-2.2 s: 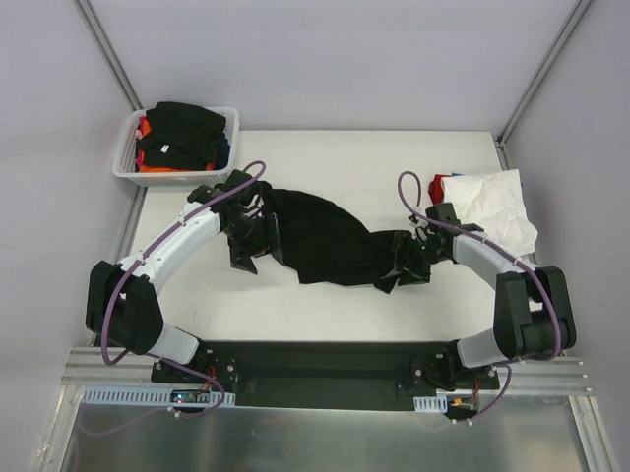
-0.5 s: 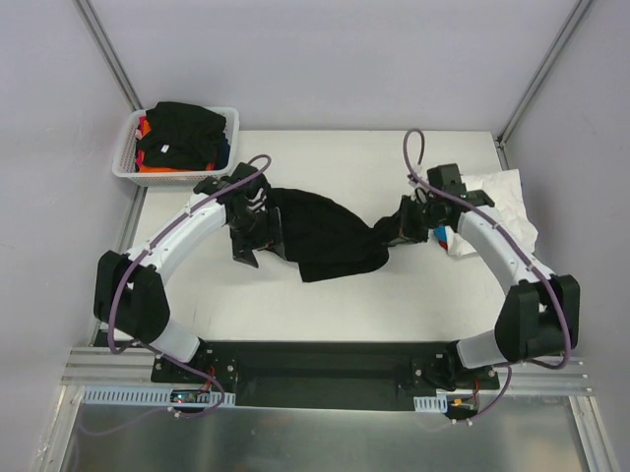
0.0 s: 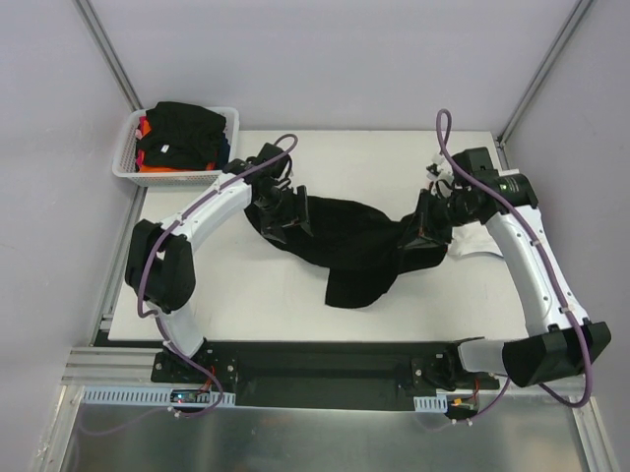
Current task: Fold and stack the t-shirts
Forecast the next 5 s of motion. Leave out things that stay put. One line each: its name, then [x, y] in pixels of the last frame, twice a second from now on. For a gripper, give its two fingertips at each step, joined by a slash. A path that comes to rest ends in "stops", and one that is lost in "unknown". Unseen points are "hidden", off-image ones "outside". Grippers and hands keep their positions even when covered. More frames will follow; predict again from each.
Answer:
black t-shirt: [346, 245] [356, 269] [360, 276] [344, 263] [330, 251] [330, 252] [327, 248] stops
robot's left gripper: [287, 240]/[312, 233] [291, 249]/[315, 243] [321, 225]/[322, 225] [320, 258]/[321, 258] [279, 222]/[280, 222] [279, 236]/[280, 236] [274, 244]/[275, 244] [272, 250]/[274, 250] [286, 228]/[317, 224] [267, 304]/[286, 303] [276, 299]/[294, 298]
robot's right gripper: [400, 246]/[401, 246] [416, 322]/[427, 325] [417, 298]/[419, 299] [401, 278]/[403, 279] [391, 286]/[393, 286] [373, 281]/[373, 281] [381, 252]/[381, 252] [385, 234]/[386, 235] [379, 230]/[391, 235] [366, 296]/[379, 299] [368, 295]/[381, 298]

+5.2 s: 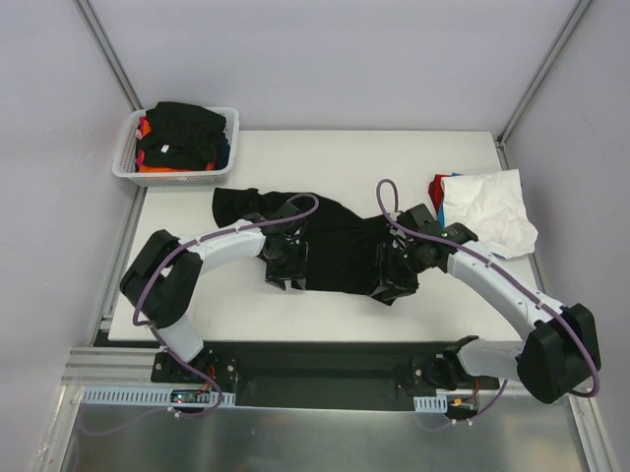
black t-shirt: [325, 244] [325, 244] [325, 244] [325, 244] [323, 245] [321, 247] [319, 250] [315, 253] [310, 261] [312, 278] [314, 278]
robot's left gripper: [286, 287]/[304, 287] [291, 283]/[308, 283] [286, 290]/[303, 289] [299, 284]/[304, 283] [297, 285]/[298, 285] [301, 269]/[302, 269] [296, 257]/[297, 257] [277, 282]/[278, 282] [262, 324]/[263, 323] [244, 354]/[281, 353] [260, 316]/[298, 319]
robot's right gripper: [369, 294]/[382, 298] [374, 299]/[387, 302] [374, 299]/[388, 302] [374, 299]/[388, 302] [374, 299]/[388, 301] [372, 298]/[386, 301] [369, 297]/[383, 300] [367, 299]/[381, 301] [367, 302]/[381, 304] [366, 302]/[378, 303] [365, 276]/[370, 276]

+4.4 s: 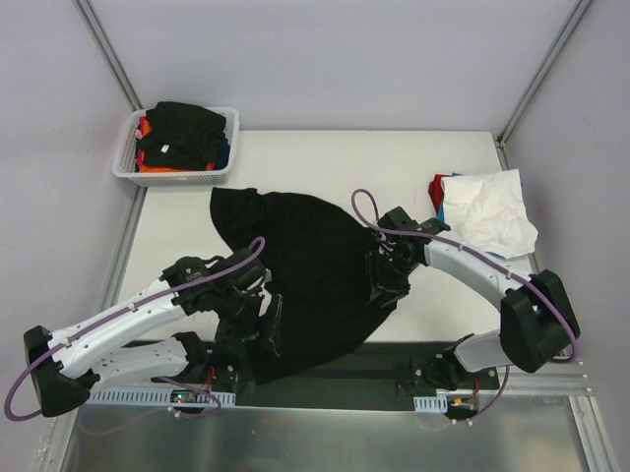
robot's left gripper: [246, 352]/[280, 351] [257, 324]/[295, 326] [283, 246]/[319, 240] [304, 168]/[334, 146] [282, 148]/[302, 113] [289, 142]/[298, 102] [297, 128]/[302, 90] [303, 119]/[306, 81] [299, 128]/[302, 90] [295, 134]/[297, 99] [264, 229]/[283, 203]
robot's right gripper: [366, 303]/[380, 304] [363, 280]/[369, 280] [366, 218]/[372, 220] [366, 142]/[384, 160] [367, 126]/[378, 152] [365, 177]/[381, 198] [364, 188]/[382, 206] [356, 193]/[375, 210] [351, 197]/[372, 214] [351, 216]/[373, 231] [383, 237]/[405, 246]

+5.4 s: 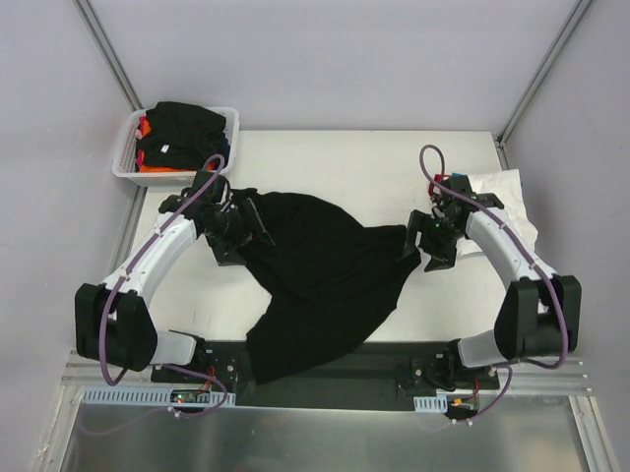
black t-shirt: [314, 278] [314, 278] [314, 278] [314, 278] [315, 277] [317, 276] [326, 273] [331, 272] stops
robot's left gripper: [246, 261]/[273, 241] [248, 246]/[275, 227] [246, 244]/[274, 224] [247, 247]/[275, 229] [246, 247]/[275, 228] [246, 249]/[275, 230] [249, 251]/[278, 233] [254, 255]/[283, 238] [257, 242]/[285, 228] [258, 225]/[286, 214] [257, 226]/[286, 218]
robot's right gripper: [399, 259]/[424, 269] [400, 230]/[419, 242] [396, 220]/[408, 230] [392, 222]/[401, 230] [387, 231]/[395, 238] [395, 217]/[395, 217] [410, 205]/[410, 205] [416, 199]/[416, 199] [401, 220]/[411, 227] [378, 237]/[391, 242] [411, 214]/[424, 219]

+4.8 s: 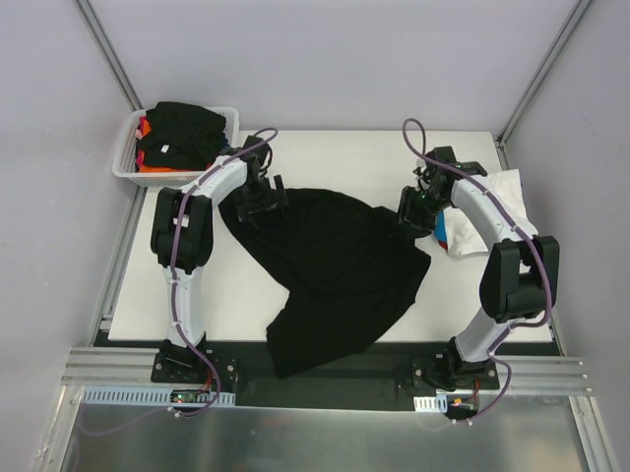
black t-shirt: [330, 271] [333, 270] [332, 271] [325, 281] [320, 285] [315, 289] [315, 285] [314, 278] [312, 271] stops
robot's left gripper: [258, 226]/[286, 217] [257, 227]/[285, 219] [270, 231]/[271, 231] [254, 266]/[256, 265] [249, 279]/[251, 278] [246, 301]/[247, 301] [245, 302]/[246, 302] [244, 300]/[245, 299] [238, 273]/[247, 270] [230, 246]/[248, 239] [222, 280]/[241, 273]
robot's right gripper: [392, 235]/[402, 239] [415, 212]/[424, 217] [373, 247]/[373, 247] [367, 273]/[367, 273] [392, 274]/[392, 274] [382, 265]/[382, 265] [375, 263]/[375, 263] [385, 224]/[385, 224] [385, 213]/[385, 213] [382, 227]/[382, 227] [384, 235]/[384, 235]

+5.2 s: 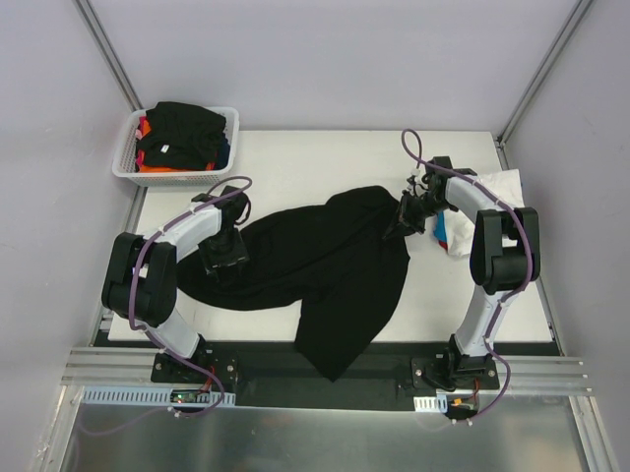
black t-shirt: [312, 269] [312, 269] [310, 268] [309, 267] [309, 267] [309, 267] [308, 267] [308, 266] [307, 266] [303, 263] [301, 262]
robot's left gripper: [216, 278]/[236, 272] [232, 271]/[235, 270] [229, 240]/[234, 239] [234, 207]/[238, 206] [212, 237]/[224, 233] [215, 249]/[224, 245] [212, 242]/[222, 239] [214, 244]/[222, 241] [225, 242]/[231, 239] [218, 196]/[219, 195] [201, 198]/[215, 191]
robot's right gripper: [385, 237]/[385, 237] [386, 237]/[386, 237] [386, 241]/[386, 241] [385, 244]/[385, 244] [387, 250]/[387, 250] stops

